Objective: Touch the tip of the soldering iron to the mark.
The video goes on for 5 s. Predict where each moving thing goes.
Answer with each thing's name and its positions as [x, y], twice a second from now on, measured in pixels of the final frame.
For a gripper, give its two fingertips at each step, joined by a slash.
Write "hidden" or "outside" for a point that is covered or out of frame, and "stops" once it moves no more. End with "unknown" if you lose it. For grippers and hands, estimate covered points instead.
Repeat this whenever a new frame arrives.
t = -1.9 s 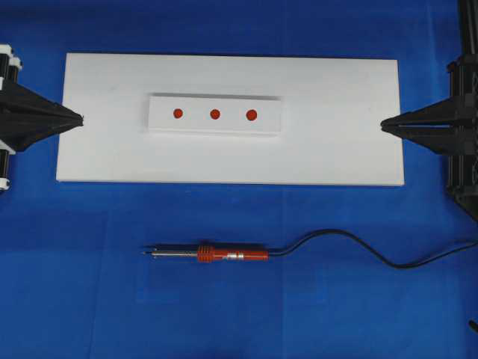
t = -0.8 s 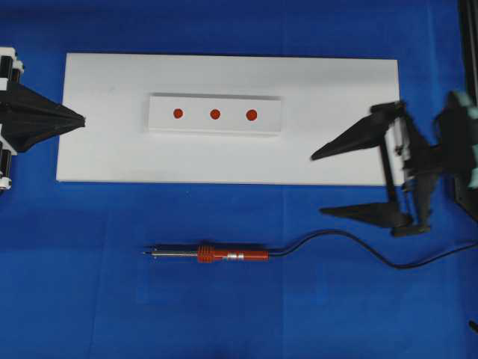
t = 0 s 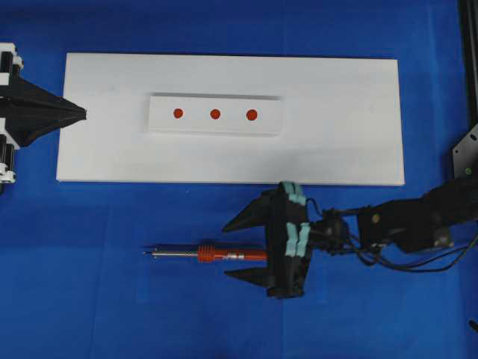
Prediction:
red-handled soldering iron: [209, 254] [209, 254] [211, 258] [224, 252] [232, 240] [235, 163] [237, 97] [248, 92] [254, 92] [253, 92] [251, 97]
robot's right gripper: [230, 274]/[232, 227] [222, 277]/[227, 240] [225, 262]/[225, 256] [237, 252]/[237, 245] [253, 248]/[253, 241] [251, 162]/[251, 155] [255, 96]/[255, 88] [267, 99]/[268, 93] [268, 99]/[269, 92] [268, 98]/[269, 92] [267, 103]/[268, 96]

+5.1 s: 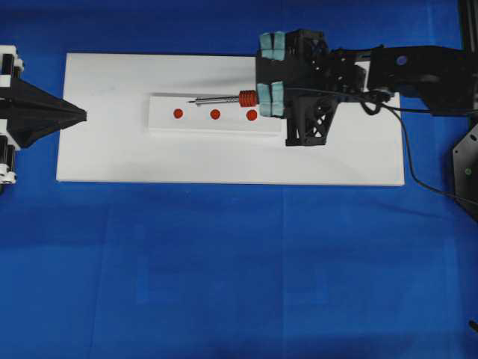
red-handled soldering iron: [251, 99] [241, 108] [239, 110] [238, 110] [238, 110] [240, 110] [246, 86] [258, 85] [289, 88] [291, 88] [287, 95]
robot's right gripper: [265, 105]/[266, 99] [256, 114]/[256, 108] [254, 116]/[254, 109] [254, 116]/[254, 109] [254, 116]/[254, 110] [255, 116]/[256, 110] [262, 90]/[262, 83] [275, 91]/[276, 84] [307, 96]/[307, 89] stops

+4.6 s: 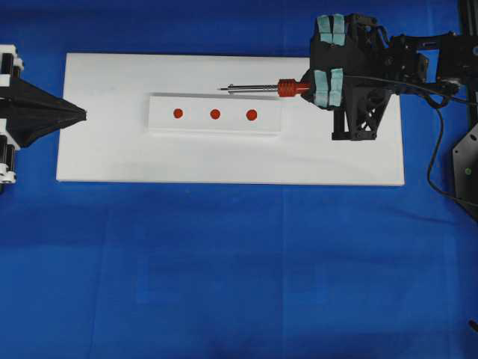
red-handled soldering iron: [291, 88] [285, 97] [279, 106] [276, 112] [276, 112] [276, 112] [276, 112] [277, 102] [280, 85] [317, 83] [327, 83]
robot's right gripper: [307, 95]/[308, 89] [307, 97]/[307, 90] [296, 110]/[297, 104] [292, 119]/[292, 113] [292, 119]/[292, 113] [292, 119]/[292, 113] [292, 119]/[292, 113] [294, 109]/[295, 102] [296, 93]/[297, 86] [337, 90]/[338, 83] [344, 92]/[345, 85]

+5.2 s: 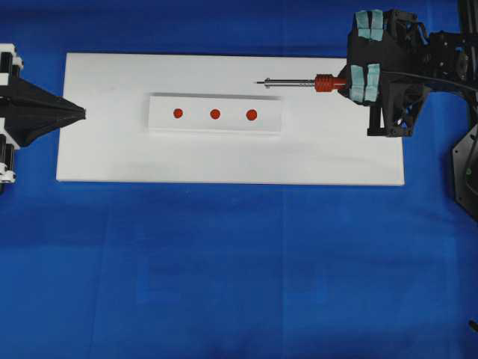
red-handled soldering iron: [328, 83] [324, 96] [315, 110] [314, 111] [314, 112] [314, 112] [319, 98] [327, 83] [328, 121] [338, 215] [325, 231]
robot's right gripper: [344, 92]/[345, 85] [340, 106]/[341, 99] [331, 117]/[331, 111] [331, 119]/[331, 112] [330, 119]/[331, 112] [330, 119]/[331, 113] [333, 116]/[334, 110] [344, 92]/[345, 85] [345, 132]/[346, 125] [356, 219]/[356, 212] [352, 235]/[352, 228]

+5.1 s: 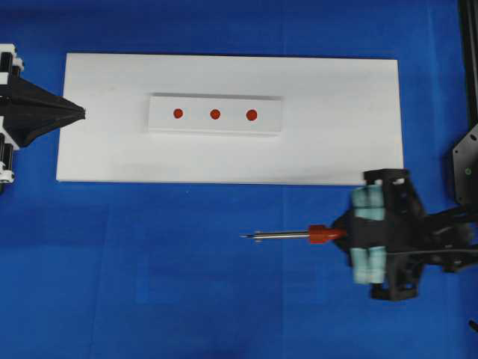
red-handled soldering iron: [322, 234] [277, 237] [232, 240] [210, 254] stops
robot's right gripper: [342, 238]/[342, 231] [265, 240]/[266, 232] [235, 242]/[236, 235] [225, 258]/[226, 252] [223, 257]/[224, 251] [221, 260]/[222, 251] [223, 272]/[230, 223] [229, 270]/[236, 214] [221, 199]/[232, 145] [237, 145]/[252, 92] [333, 131]/[347, 75]

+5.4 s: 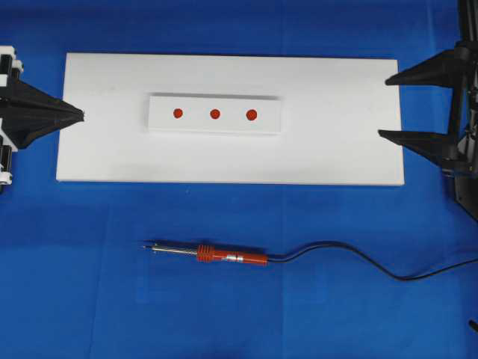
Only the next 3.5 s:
robot's right gripper: [384, 138]/[393, 84] [390, 152]/[396, 100] stops

